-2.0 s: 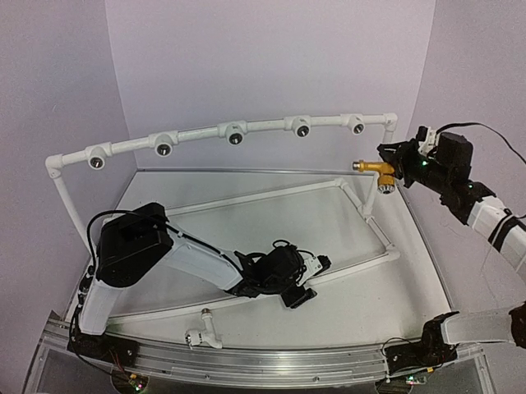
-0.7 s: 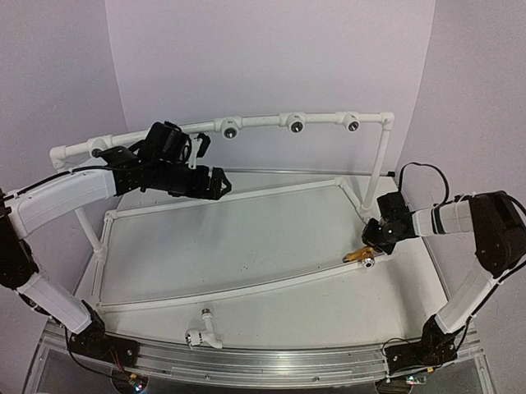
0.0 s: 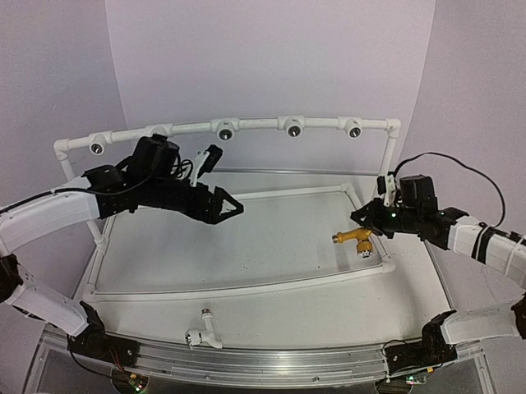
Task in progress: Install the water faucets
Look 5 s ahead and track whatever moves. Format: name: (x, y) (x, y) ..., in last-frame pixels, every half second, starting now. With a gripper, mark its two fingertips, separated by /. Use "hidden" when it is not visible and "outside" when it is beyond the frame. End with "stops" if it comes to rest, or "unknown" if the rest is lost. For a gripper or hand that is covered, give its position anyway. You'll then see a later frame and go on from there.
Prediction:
orange faucet: (357, 239) (302, 231) (294, 231) (283, 233) (279, 235) (280, 238) (280, 241) (311, 223) (359, 181) (374, 167) (374, 158)
left gripper: (243, 210)/(242, 206) (276, 230)/(274, 225) (280, 240)/(278, 234) (270, 244)/(267, 238) (266, 248)/(264, 241) (266, 251)/(264, 244) (265, 254)/(263, 247) (253, 231)/(251, 226) (281, 264)/(277, 257) (307, 291)/(302, 279) (294, 290)/(290, 280)
right gripper: (351, 218)/(352, 213) (282, 199)/(284, 195) (273, 201)/(274, 197) (274, 215)/(274, 210) (273, 229)/(272, 224) (271, 236)/(270, 230) (271, 240)/(269, 234) (301, 220)/(302, 214) (350, 177)/(354, 171) (366, 165)/(369, 157) (364, 158)/(367, 149)

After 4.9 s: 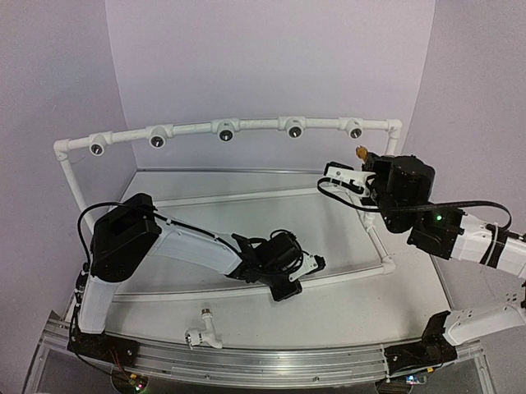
orange faucet: (376, 162) (371, 149) (369, 146) (368, 143) (367, 140) (367, 140) (367, 140) stops
right gripper: (365, 161)/(368, 152) (360, 151)/(363, 143) (359, 147)/(363, 138) (358, 143)/(362, 134) (358, 140)/(362, 131) (358, 139)/(363, 130) (358, 138)/(364, 130) (357, 138)/(363, 130) stops

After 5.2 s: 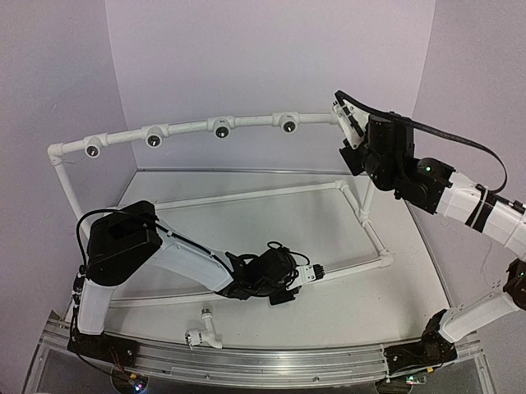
orange faucet: (362, 141) (361, 142) (359, 142) (356, 142) (353, 142) (351, 144) (350, 145) (358, 140) (353, 143) stops

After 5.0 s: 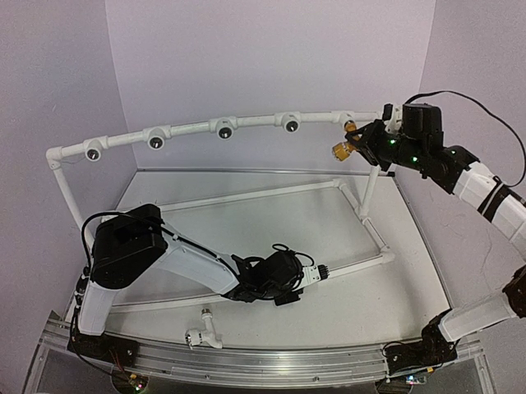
orange faucet: (348, 142) (348, 140) (347, 138) (346, 137) (348, 135) (347, 145) (342, 175) (337, 204) (315, 217) (310, 215) (313, 208)
left gripper: (293, 292)/(290, 282) (294, 291)/(291, 281) (295, 290)/(291, 280) (295, 290)/(292, 280) (296, 289)/(293, 279) (297, 276)/(294, 267) (299, 236)/(296, 230) (301, 197)/(298, 193) (291, 197)/(288, 193) (291, 208)/(289, 203) (287, 204)/(285, 199)
right gripper: (345, 137)/(353, 130) (346, 134)/(353, 135) (346, 131)/(352, 141) (348, 129)/(352, 143) (351, 128)/(354, 142) (350, 138)/(353, 150) (341, 169)/(343, 173) (332, 201)/(333, 195) (308, 212)/(310, 207) (302, 209)/(304, 204) (304, 202)/(305, 197)

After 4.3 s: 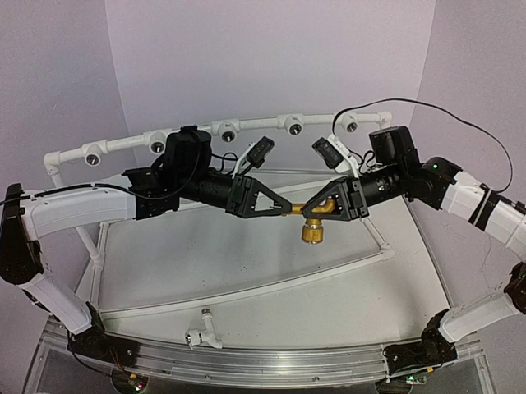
orange faucet: (309, 218) (312, 210) (315, 203) (318, 196) (346, 175) (375, 153) (375, 146) (371, 143) (370, 139) (369, 136) (367, 136)
left gripper: (292, 209)/(290, 204) (288, 205)/(286, 201) (284, 201)/(282, 197) (281, 197)/(278, 193) (297, 242)/(291, 233) (314, 288)/(305, 273) (303, 287)/(298, 276) (299, 288)/(295, 278) stops
right gripper: (302, 212)/(303, 206) (303, 205)/(305, 199) (305, 198)/(306, 192) (306, 191)/(307, 185) (337, 173)/(337, 165) (366, 154)/(367, 144) (365, 148)/(367, 138) (361, 145)/(363, 135) (361, 140)/(364, 130) (360, 137)/(363, 126) (358, 137)/(361, 126)

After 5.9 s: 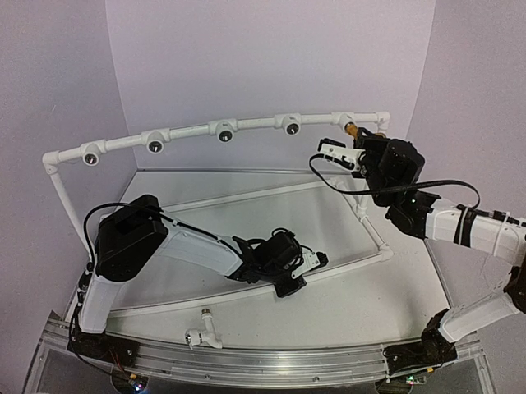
orange faucet: (365, 136) (365, 138) (365, 139) (364, 141) (363, 142) (362, 143) (361, 144) (360, 144) (358, 144) (355, 143) (352, 143)
right gripper: (356, 138)/(361, 128) (355, 138)/(361, 128) (355, 137)/(362, 129) (354, 137)/(362, 129) (354, 137)/(362, 130) (353, 137)/(362, 131) (350, 136)/(360, 131) (348, 136)/(358, 131) stops

